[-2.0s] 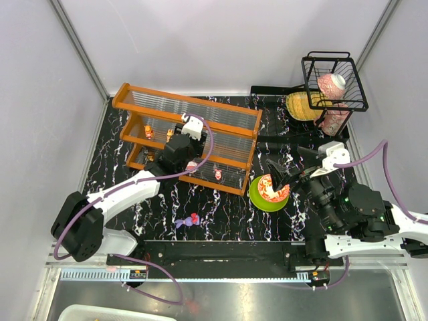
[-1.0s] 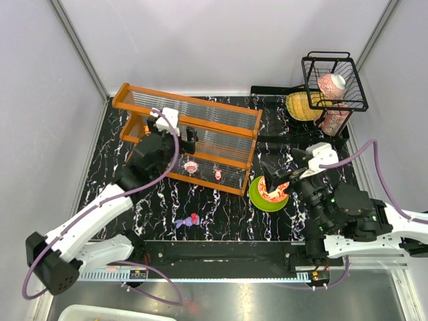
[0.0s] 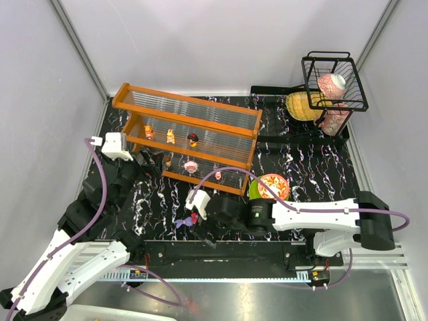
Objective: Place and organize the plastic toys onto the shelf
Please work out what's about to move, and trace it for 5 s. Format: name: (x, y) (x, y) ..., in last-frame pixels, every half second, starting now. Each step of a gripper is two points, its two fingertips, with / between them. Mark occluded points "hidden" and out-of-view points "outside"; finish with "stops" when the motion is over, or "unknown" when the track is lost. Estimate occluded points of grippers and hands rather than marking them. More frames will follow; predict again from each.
purple bunny toy: (188, 221) (188, 221) (188, 221) (187, 222) (187, 223) (187, 222) (179, 196) (191, 165) (201, 152) stops
robot's left gripper: (137, 152)/(162, 152) (135, 154)/(160, 153) (133, 154)/(159, 153) (132, 153)/(158, 153) (132, 153)/(158, 153) (130, 154)/(156, 153) (134, 149)/(158, 157) (155, 150)/(174, 170) (174, 150)/(185, 174) (189, 145)/(194, 168) (200, 145)/(206, 161)
robot's right gripper: (201, 237)/(211, 214) (198, 239)/(203, 218) (194, 231)/(198, 213) (195, 226)/(198, 212) (194, 225)/(196, 215) (195, 223)/(198, 215) (188, 202)/(193, 195) (197, 174)/(204, 169) (207, 160)/(213, 155) (206, 162)/(211, 157) (205, 163)/(209, 158)

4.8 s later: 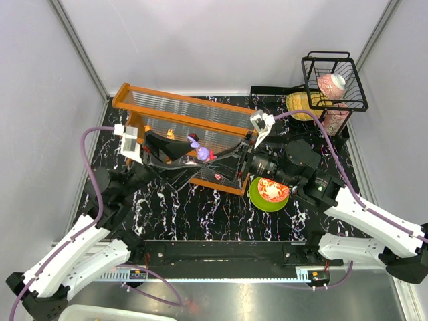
purple bunny toy: (202, 151) (199, 152) (199, 152) (199, 152) (199, 152) (199, 152) (200, 154) (207, 153) (214, 148) (217, 146) (219, 143)
robot's left gripper: (197, 144)/(203, 163) (199, 144)/(205, 159) (200, 144)/(206, 158) (200, 144)/(205, 156) (202, 148)/(205, 154) (202, 148)/(205, 155) (201, 150)/(204, 156) (205, 147)/(211, 151) (211, 145)/(218, 149) (216, 144)/(223, 147) (217, 140)/(225, 143)
robot's right gripper: (206, 163)/(210, 157) (204, 164)/(208, 158) (203, 164)/(208, 158) (203, 165)/(208, 159) (203, 165)/(208, 159) (203, 165)/(208, 159) (222, 162)/(234, 149) (250, 155)/(265, 144) (254, 155)/(272, 144) (262, 154)/(281, 144) (263, 155)/(283, 144)

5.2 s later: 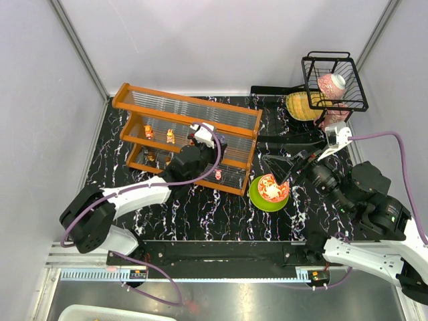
robot's left gripper: (218, 140)/(225, 143) (220, 140)/(227, 143) (219, 141)/(227, 144) (218, 141)/(227, 145) (216, 141)/(229, 145) (209, 141)/(228, 147) (194, 155)/(216, 160) (163, 179)/(186, 178) (148, 176)/(171, 177) (143, 141)/(171, 146) (109, 135)/(136, 130)
robot's right gripper: (263, 155)/(284, 144) (262, 155)/(283, 144) (260, 155)/(282, 144) (261, 155)/(282, 144) (261, 155)/(282, 144) (261, 155)/(282, 144) (261, 154)/(283, 144) (251, 160)/(275, 155) (259, 163)/(283, 161) (264, 168)/(287, 168) (265, 169)/(289, 169)

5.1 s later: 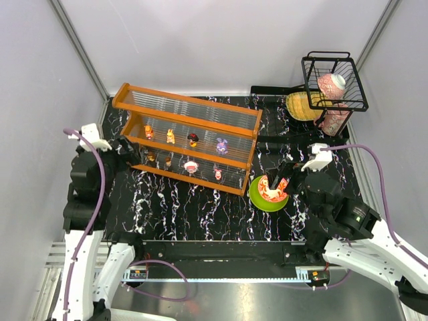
robot's left gripper: (112, 149)/(137, 143) (117, 164)/(140, 158) (119, 170)/(142, 163) (122, 169)/(145, 162) (137, 173)/(158, 168) (165, 178)/(186, 178) (170, 172)/(192, 170) (179, 169)/(200, 169) (181, 166)/(202, 166) stops
robot's right gripper: (267, 170)/(290, 170) (279, 165)/(300, 173) (280, 160)/(297, 168) (277, 164)/(294, 168) stops

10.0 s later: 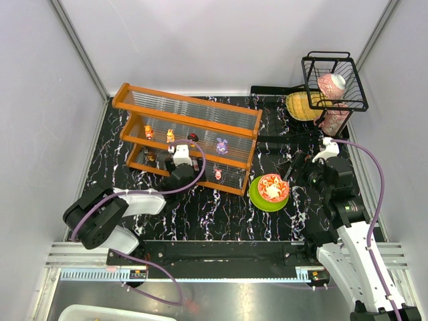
robot's left gripper: (183, 166)/(203, 166) (185, 166)/(203, 165) (188, 165)/(202, 165) (188, 165)/(201, 164) (189, 166)/(201, 165) (188, 168)/(199, 168) (191, 169)/(203, 171) (190, 168)/(201, 170) (187, 167)/(197, 169) stops

